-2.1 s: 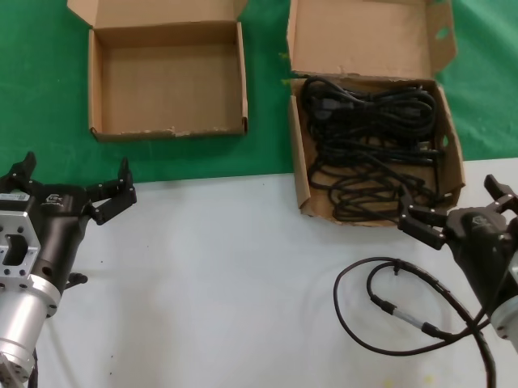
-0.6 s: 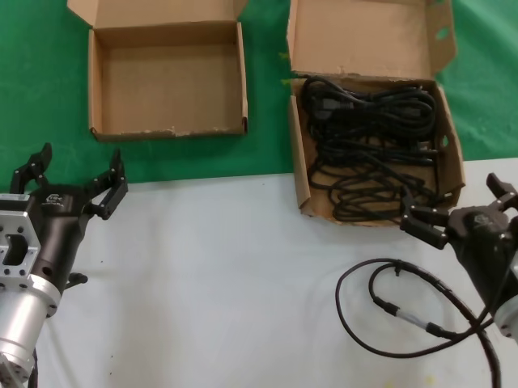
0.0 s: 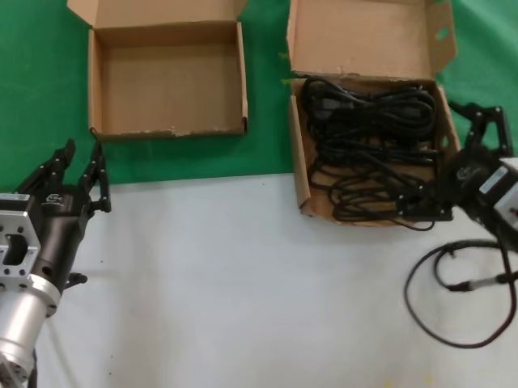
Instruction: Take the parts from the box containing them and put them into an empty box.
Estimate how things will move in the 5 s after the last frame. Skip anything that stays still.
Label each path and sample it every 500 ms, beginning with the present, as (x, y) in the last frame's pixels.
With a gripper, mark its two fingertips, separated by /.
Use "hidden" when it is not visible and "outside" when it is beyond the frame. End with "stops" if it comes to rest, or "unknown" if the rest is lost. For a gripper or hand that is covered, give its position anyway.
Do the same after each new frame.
bundled black power cable: (369, 109) (369, 109) (369, 109) (369, 109) (369, 109) (368, 105) (363, 84) (281, 45) (213, 36) (190, 68) (190, 70)
robot's left gripper: (67, 143)/(101, 145) (80, 142)/(89, 142) stops
robot's right gripper: (387, 175)/(452, 104) (394, 184)/(412, 95) (377, 175)/(379, 90) (355, 153)/(354, 82) (344, 127)/(344, 88) (341, 106)/(342, 90) (340, 86)/(341, 75) (260, 52)/(260, 39) (189, 38)/(188, 25) (159, 23)/(158, 6) outside

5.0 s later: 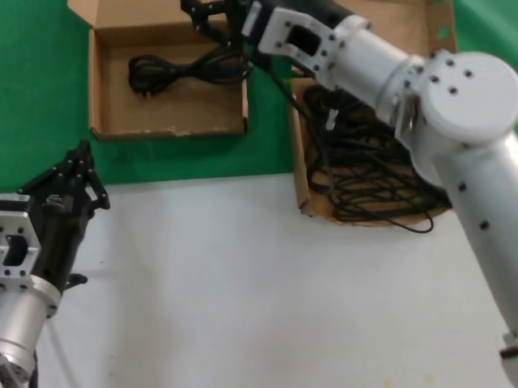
robot's left gripper: (82, 142)/(88, 142) (82, 142)/(88, 142) (77, 142)/(91, 143) (64, 145)/(98, 147) (43, 152)/(111, 154) (29, 158)/(116, 161) (24, 162)/(115, 164) stops
robot's right gripper: outside outside (226, 24)/outside (268, 64)/outside (307, 102)/(386, 53) (344, 136)/(425, 102) (380, 167)/(462, 147) (401, 185)/(484, 172) stops

